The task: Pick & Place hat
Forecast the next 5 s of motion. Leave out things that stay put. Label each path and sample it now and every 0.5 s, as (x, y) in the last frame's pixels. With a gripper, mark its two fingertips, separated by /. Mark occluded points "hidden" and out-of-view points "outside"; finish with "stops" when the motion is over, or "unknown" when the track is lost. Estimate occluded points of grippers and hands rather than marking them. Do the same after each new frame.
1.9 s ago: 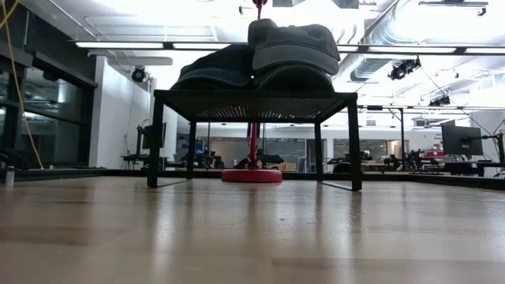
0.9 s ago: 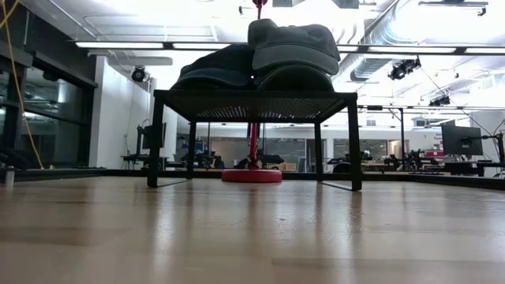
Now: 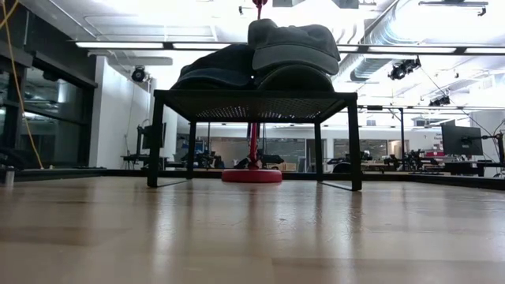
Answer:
dark navy baseball cap: hidden (344, 5) (344, 9) (265, 17) hidden hidden hidden hidden hidden hidden (186, 1)

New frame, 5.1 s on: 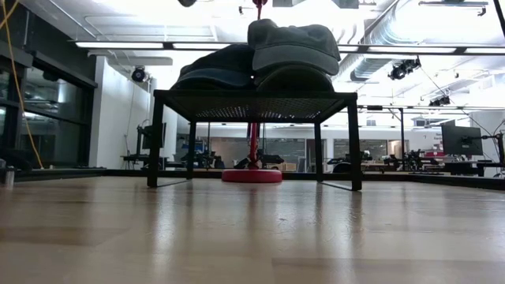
dark navy baseball cap: (187, 2) (181, 4) (172, 4) (184, 11) (201, 18) (210, 33) (213, 45) (214, 48) stops
robot's left gripper: outside outside outside outside outside outside (219, 22)/(219, 22) (225, 35)/(225, 33) (224, 37)/(227, 24) (216, 1)/outside outside

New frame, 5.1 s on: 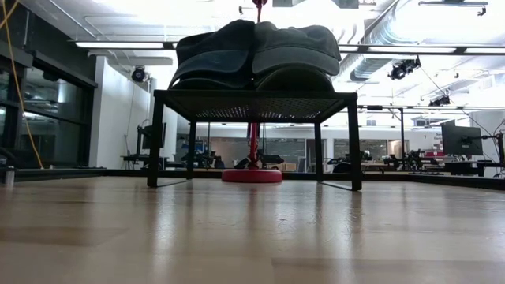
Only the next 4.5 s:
robot's left gripper: outside outside (125, 4)/outside (138, 36)/(130, 14) (141, 59)/(136, 38) (137, 69)/(132, 50) (140, 80)/(134, 61) (137, 93)/(132, 77) (138, 96)/(132, 83) (138, 96)/(131, 83)
robot's right gripper: outside outside outside outside/(368, 11) (379, 40)/(373, 60) (382, 38)/(375, 59) (381, 45)/(375, 65) (380, 60)/(375, 78) stops

